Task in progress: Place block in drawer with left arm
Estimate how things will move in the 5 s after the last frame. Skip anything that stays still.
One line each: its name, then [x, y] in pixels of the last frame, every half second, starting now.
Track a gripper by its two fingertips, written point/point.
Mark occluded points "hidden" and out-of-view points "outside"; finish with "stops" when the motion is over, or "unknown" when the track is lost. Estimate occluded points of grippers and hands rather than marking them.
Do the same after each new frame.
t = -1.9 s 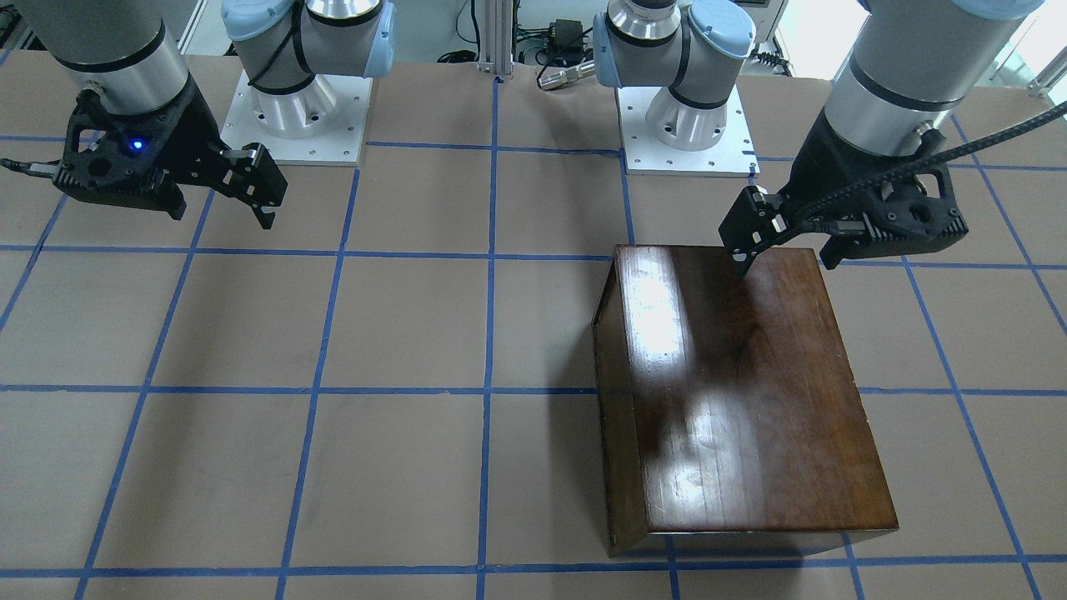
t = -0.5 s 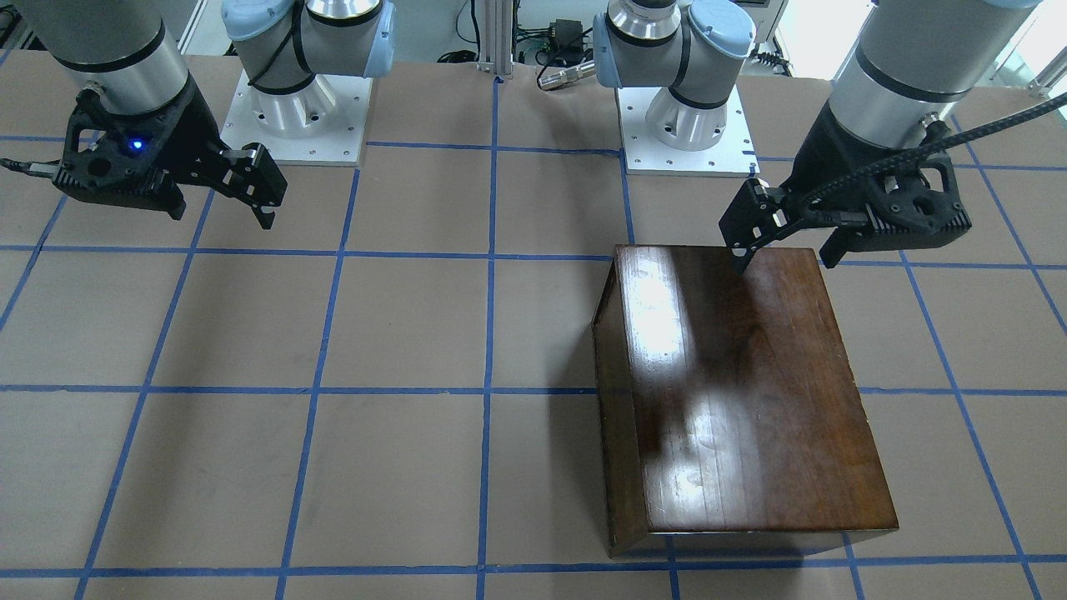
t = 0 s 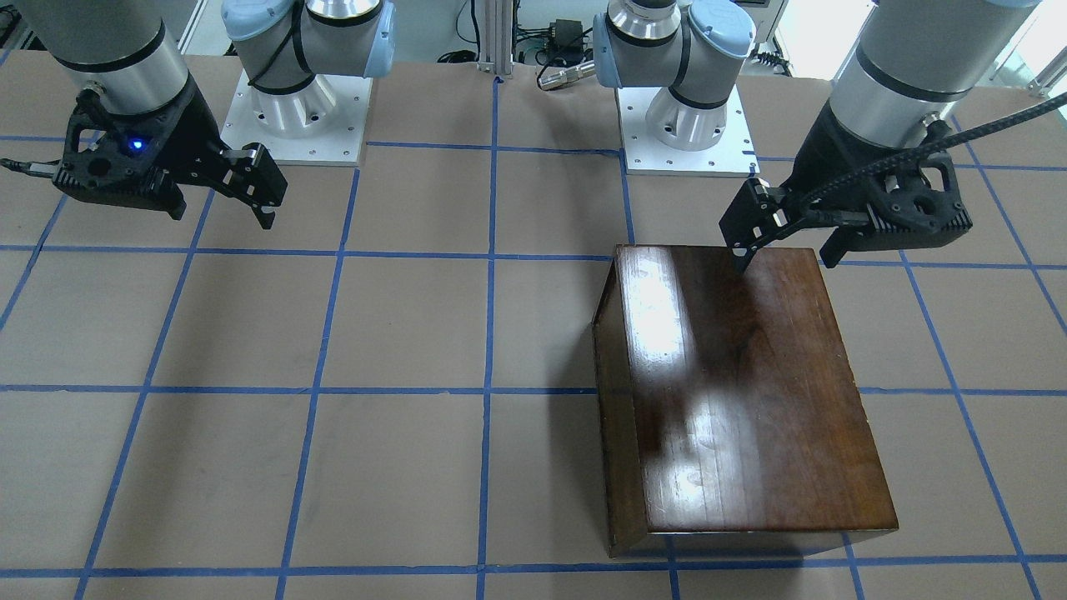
robot's left gripper: [820, 263]/[737, 268] [868, 277]/[786, 285] [969, 342]/[890, 343] [988, 398]/[915, 390] [959, 412]/[898, 396] [915, 418]/[864, 400] [896, 420]/[848, 402] [890, 422]/[843, 404] [887, 426]/[840, 408] [892, 425]/[848, 409] [908, 420]/[864, 406]

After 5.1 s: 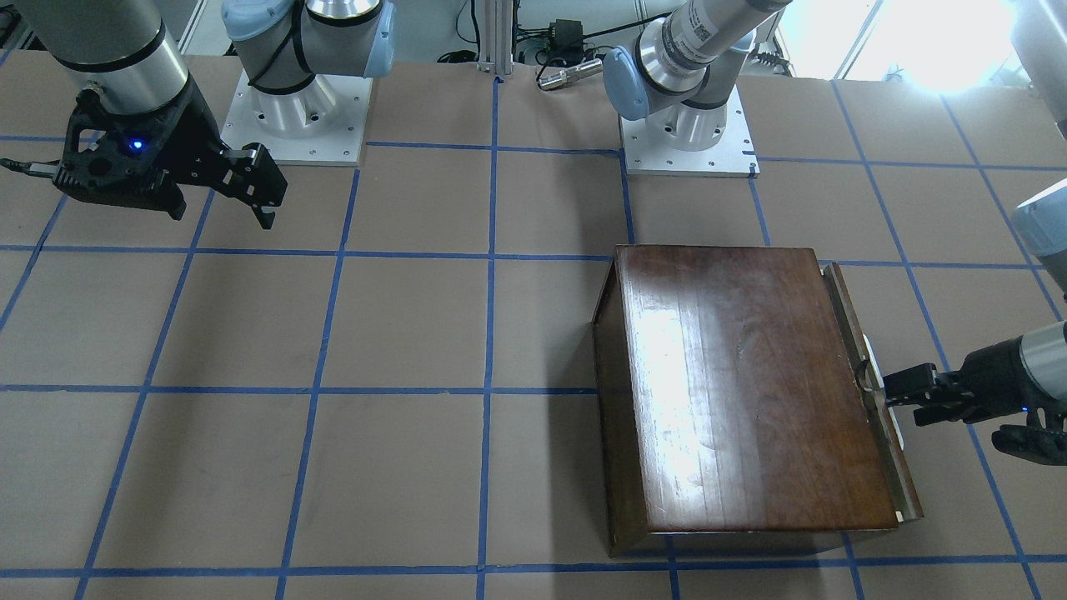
wooden drawer: [780, 390] [796, 390] [810, 390] [820, 390] [830, 390] [837, 390] [844, 390] stops
robot's left gripper: [910, 419]/[866, 405] [923, 414]/[878, 401] [940, 410]/[893, 399] [950, 406]/[902, 396] [959, 403]/[911, 393] [967, 398]/[919, 389] [974, 395]/[926, 388] [981, 391]/[932, 384] [986, 388]/[936, 381] [991, 386]/[940, 380] [1033, 373]/[978, 369]

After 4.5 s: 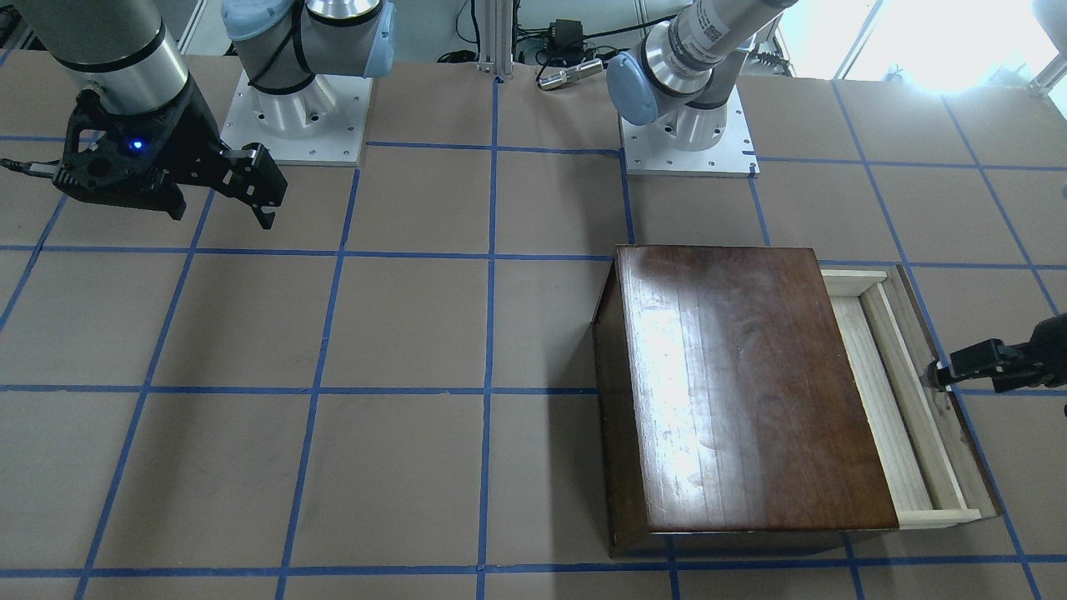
robot's left gripper: [992, 386]/[940, 380] [1035, 373]/[980, 369] outside/[1057, 393] outside outside outside outside outside outside outside outside

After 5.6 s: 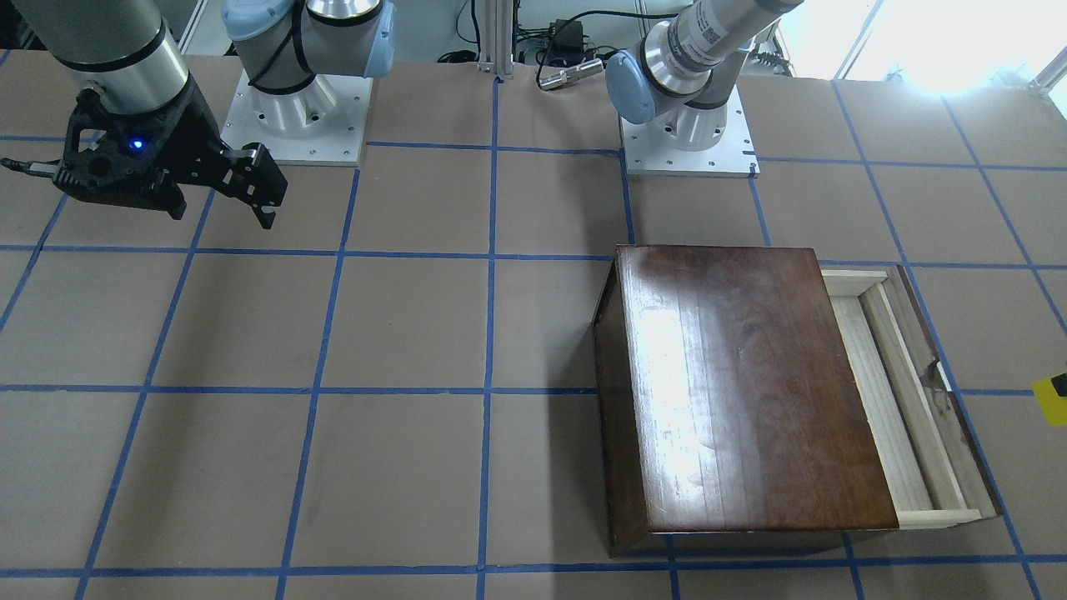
yellow block: [1062, 400] [1004, 391] [947, 381] [889, 372] [886, 380] [883, 388] stops
robot's left gripper: outside/[1056, 389] [995, 366]/[954, 371] [931, 364]/[890, 364] [908, 363]/[869, 361] [898, 380]/[859, 378] [903, 382]/[853, 380] [933, 352]/[863, 349] [940, 267]/[866, 266] [876, 244]/[800, 247] [797, 241]/[718, 245] [786, 239]/[707, 242]

